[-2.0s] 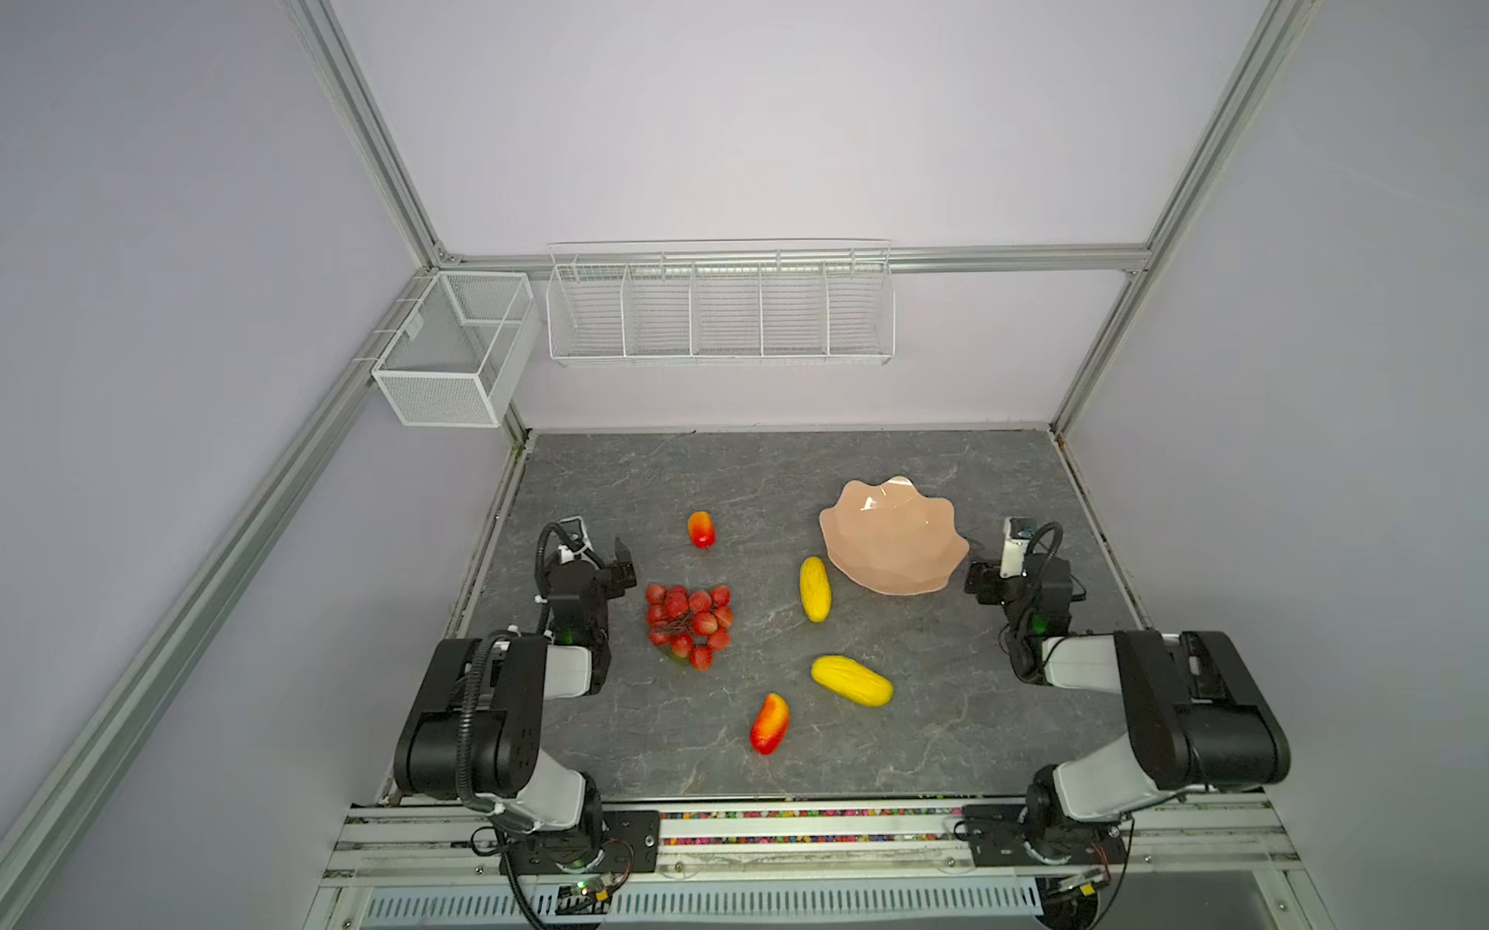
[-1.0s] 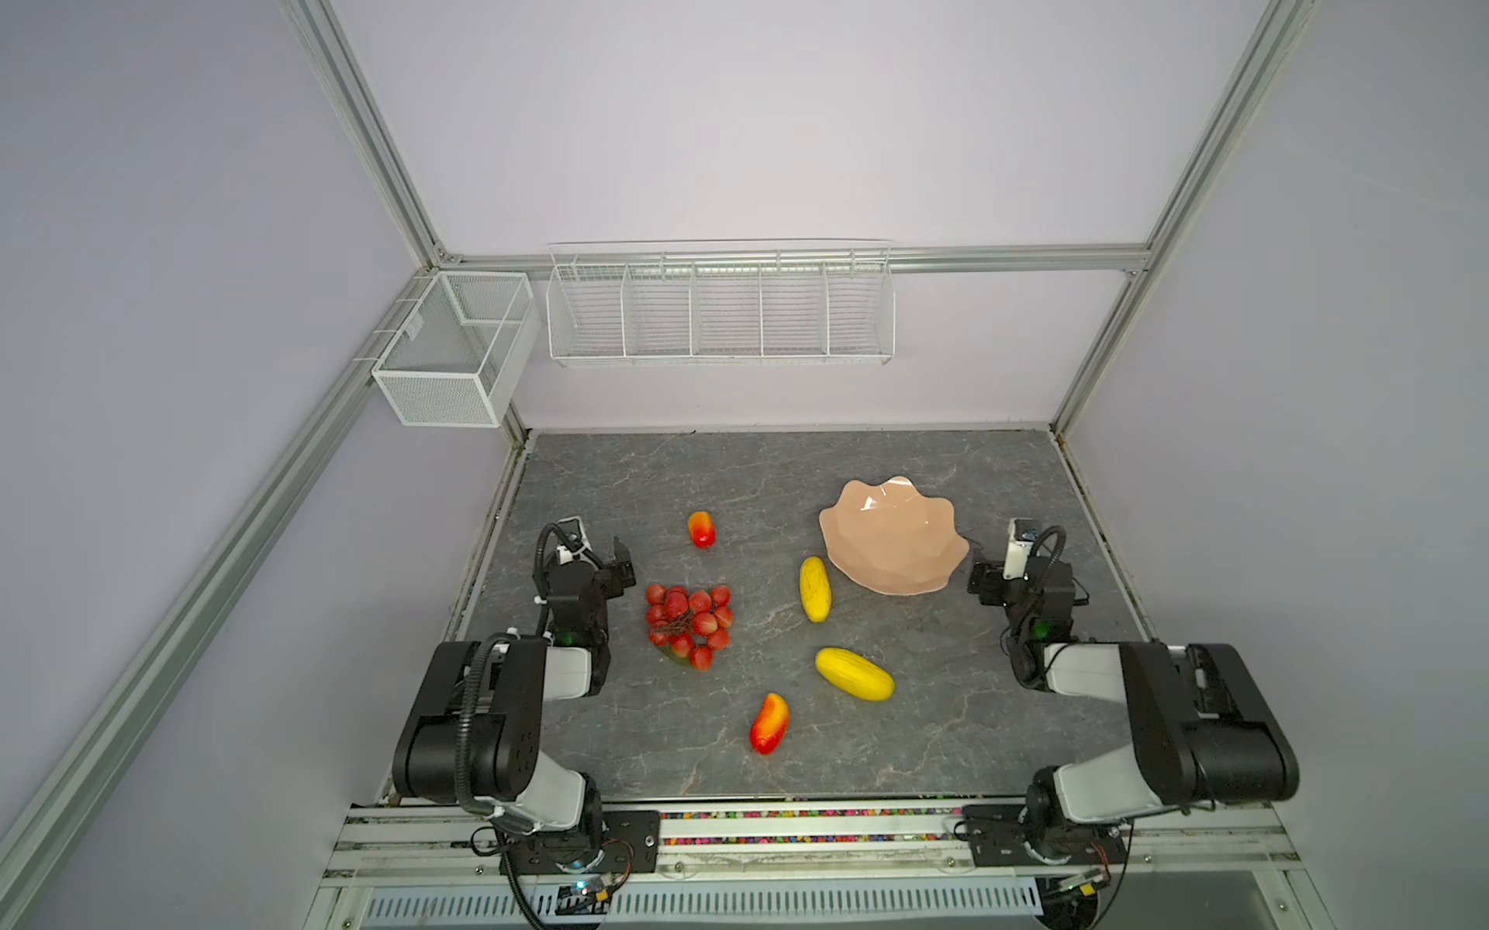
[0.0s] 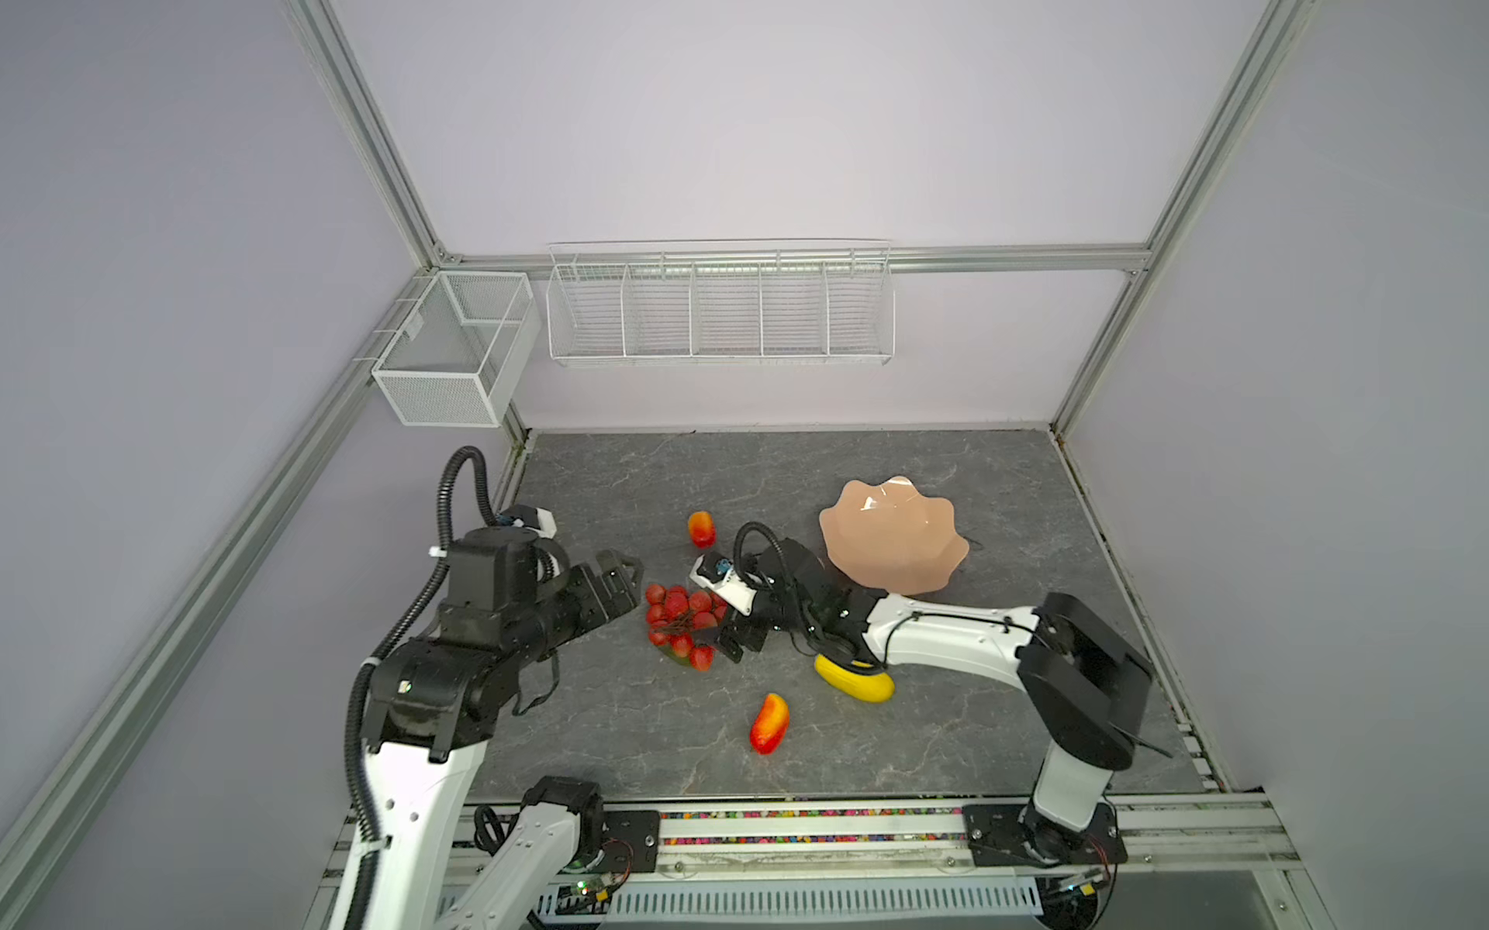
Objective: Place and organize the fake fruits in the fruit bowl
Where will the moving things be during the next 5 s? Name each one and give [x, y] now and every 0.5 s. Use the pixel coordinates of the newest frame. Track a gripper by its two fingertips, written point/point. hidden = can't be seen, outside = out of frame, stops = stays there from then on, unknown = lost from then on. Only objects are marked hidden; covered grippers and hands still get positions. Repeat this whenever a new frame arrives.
bunch of red lychees: [689, 623] [689, 623] [686, 630] [691, 635] [759, 561] [857, 519] [892, 531] stops
robot's left gripper: [577, 599]/[639, 567] [546, 641]/[612, 603] [540, 648]/[606, 608] [533, 648]/[600, 608] [590, 603]/[646, 572] [724, 542]/[777, 535] [747, 546]/[801, 542] [752, 554]/[805, 551] [740, 563]/[794, 565] [701, 565]/[758, 568] [702, 572]/[758, 576]
robot's right gripper: [695, 631]/[720, 576] [652, 632]/[669, 588] [642, 644]/[651, 613] [648, 625]/[649, 621] [707, 534]/[710, 530] [866, 467]/[871, 464] [876, 494]/[880, 492] [856, 505]/[883, 492] [838, 510]/[881, 491] [805, 594]/[847, 578] [797, 605]/[834, 593]

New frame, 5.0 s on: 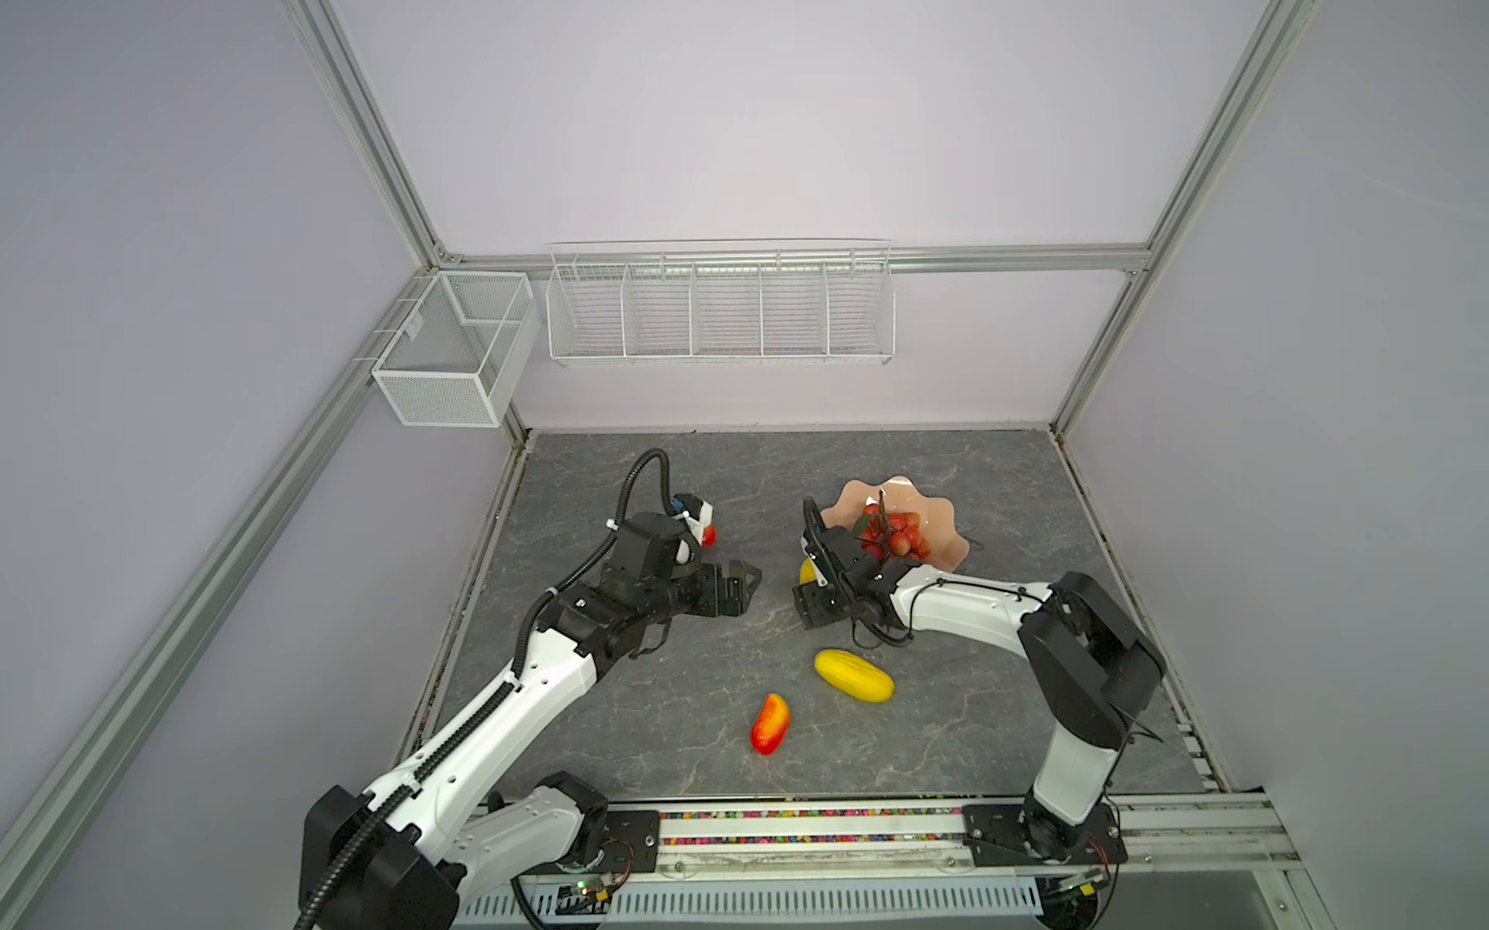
smaller yellow oblong fruit: [814, 588] [805, 581] [917, 500] [939, 521] [929, 532] [931, 537] [931, 537] [931, 537] hidden [931, 537] hidden
larger yellow oblong fruit: [854, 674] [854, 674] [854, 674] [854, 674] [854, 674] [854, 674] [854, 674] [852, 674] [881, 560] stops
robot's left gripper: [702, 572]/[758, 576] [701, 571]/[758, 575] [761, 548]/[813, 561] [772, 538]/[823, 550] [772, 538]/[823, 549] [759, 551]/[811, 565] [740, 610]/[789, 629] [733, 606]/[783, 624] [739, 567]/[790, 577] [752, 555]/[801, 563] [749, 552]/[798, 560]
robot's right gripper: [797, 605]/[834, 593] [799, 596]/[819, 588] [904, 518]/[928, 515] [929, 540]/[950, 539] [913, 539]/[948, 537] [888, 544]/[931, 530] [824, 676]/[856, 642] [836, 679]/[852, 664] [883, 552]/[903, 543] [875, 561]/[890, 547] [874, 567]/[891, 547]

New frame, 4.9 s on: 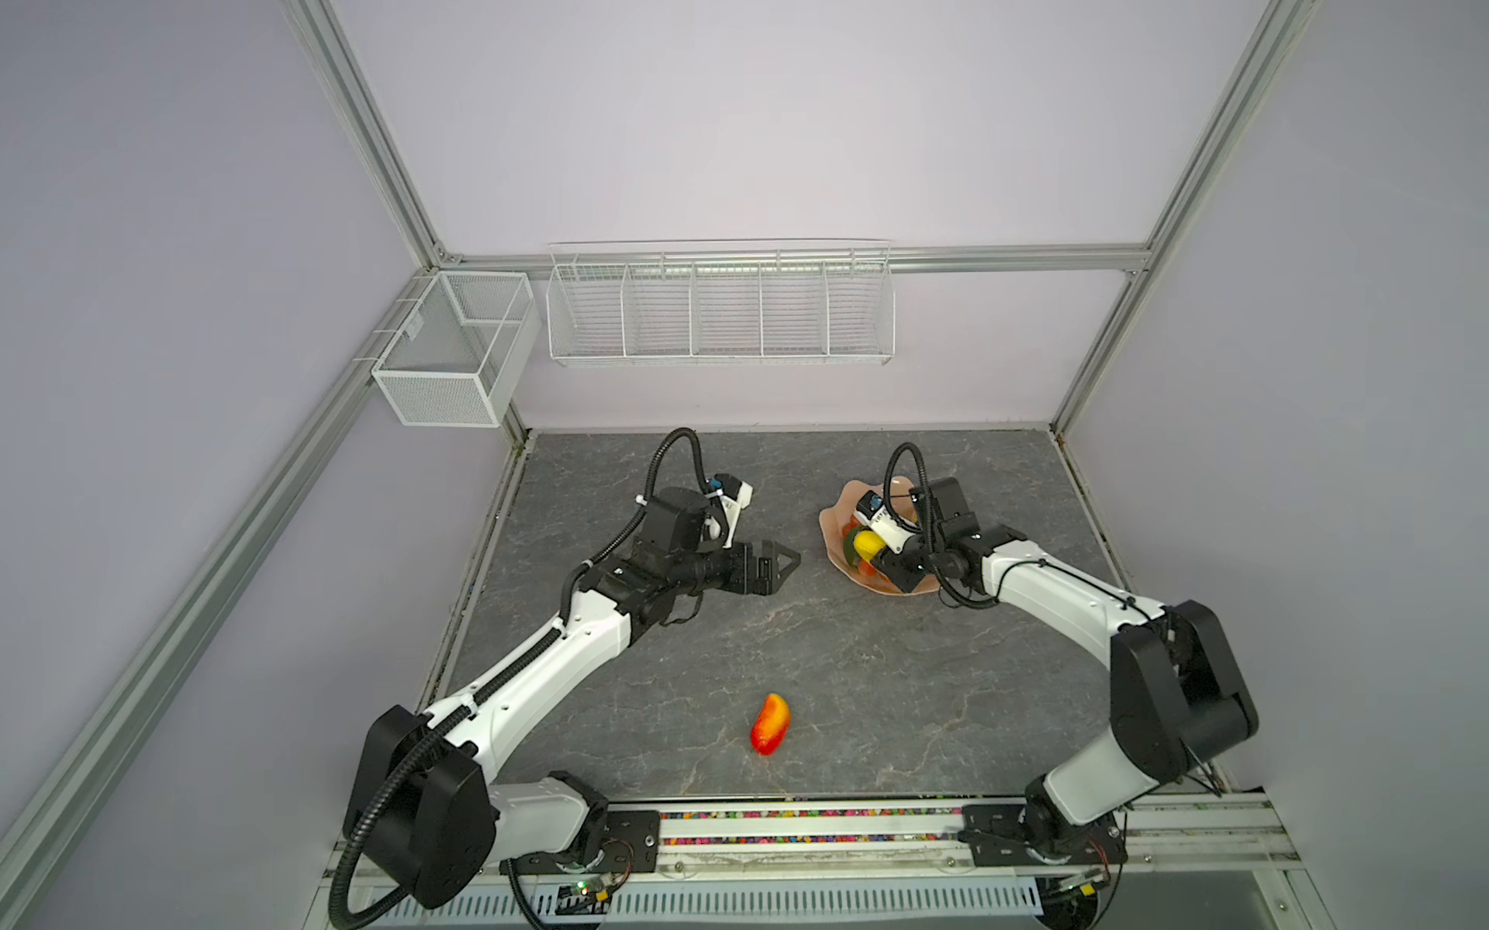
red-orange mango: [770, 723] [770, 723] [770, 723] [770, 723] [775, 724] [794, 710] [822, 621] [838, 521] stops
robot's left gripper: [749, 553]/[798, 560] [749, 551]/[797, 559] [695, 607]/[751, 608] [663, 651]/[724, 648] [648, 658]/[709, 653] [651, 657]/[711, 651] [684, 615]/[742, 607] [711, 560]/[768, 555] [703, 554]/[760, 549] [686, 537]/[735, 529] [678, 536]/[715, 526]
robot's right gripper: [874, 564]/[889, 547] [867, 566]/[901, 527] [789, 641]/[831, 609] [752, 698]/[805, 674] [749, 727]/[797, 701] [769, 722]/[795, 710] [801, 610]/[825, 600] [818, 518]/[840, 511] [817, 520]/[847, 509] [816, 511]/[856, 495] [807, 542]/[852, 514]

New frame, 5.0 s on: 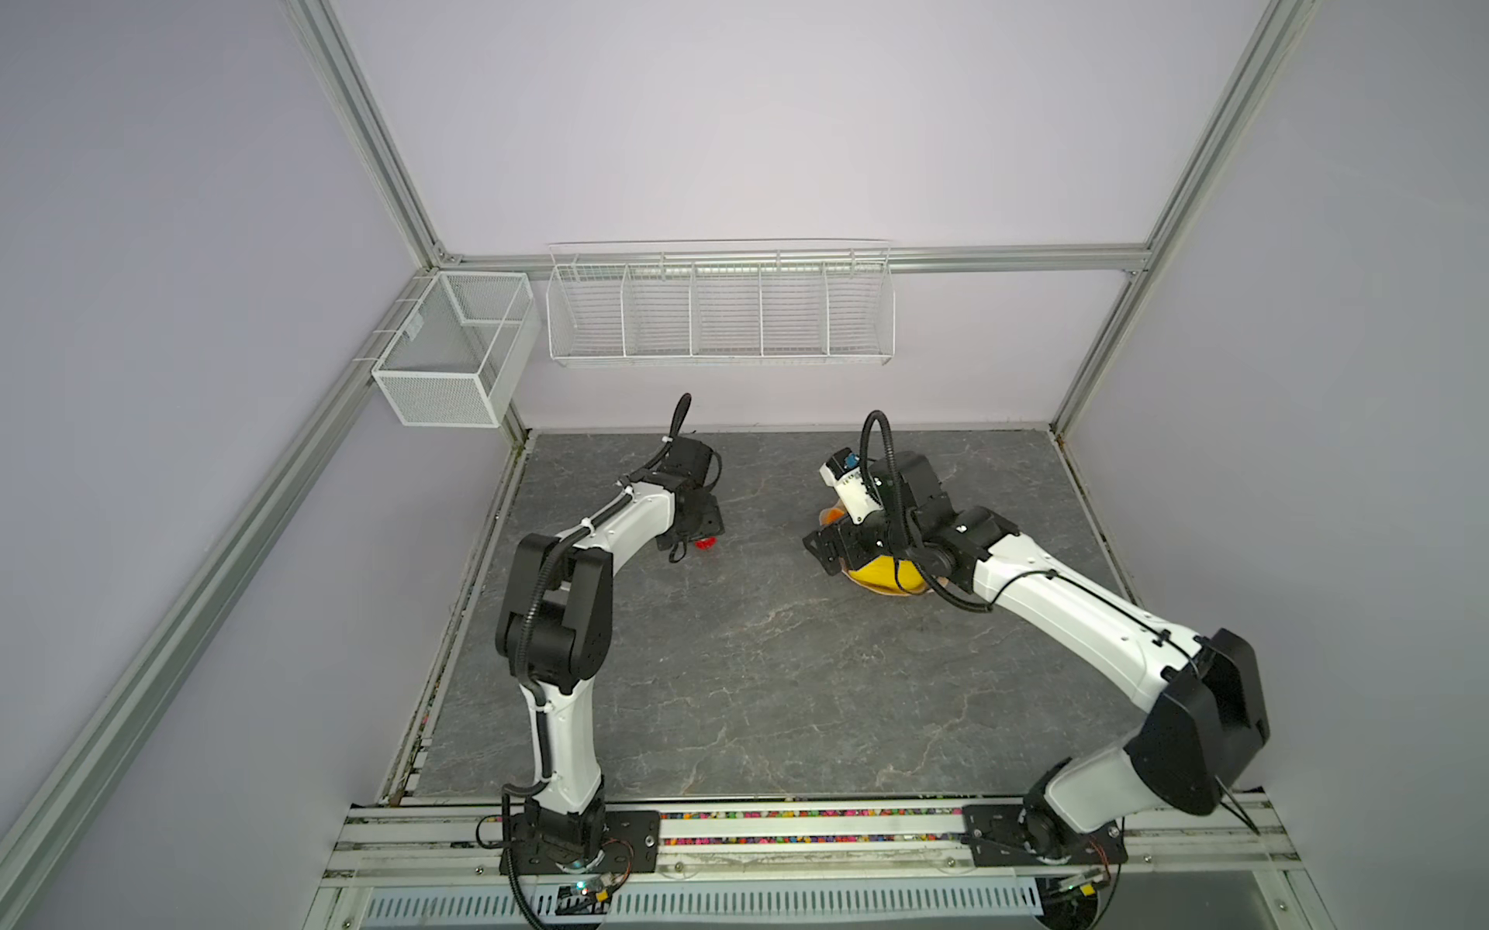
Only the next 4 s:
red-orange mango: [703, 532] [748, 518] [794, 503] [826, 498] [849, 498] [873, 498] stops
robot's left gripper: [678, 536]/[715, 526] [692, 528]/[717, 521] [755, 501]/[775, 502] [831, 454]/[846, 467] [874, 466]/[884, 483] [883, 469]/[895, 492] [882, 462]/[897, 487] [721, 420]/[771, 434] [577, 563]/[637, 559]
robot's right gripper: [807, 542]/[852, 514] [828, 556]/[876, 530] [887, 558]/[937, 545] [922, 569]/[972, 561] [929, 576]/[978, 570] [931, 575]/[981, 570] [933, 575]/[982, 570] [996, 550]/[1044, 570] [993, 561]/[1044, 571]

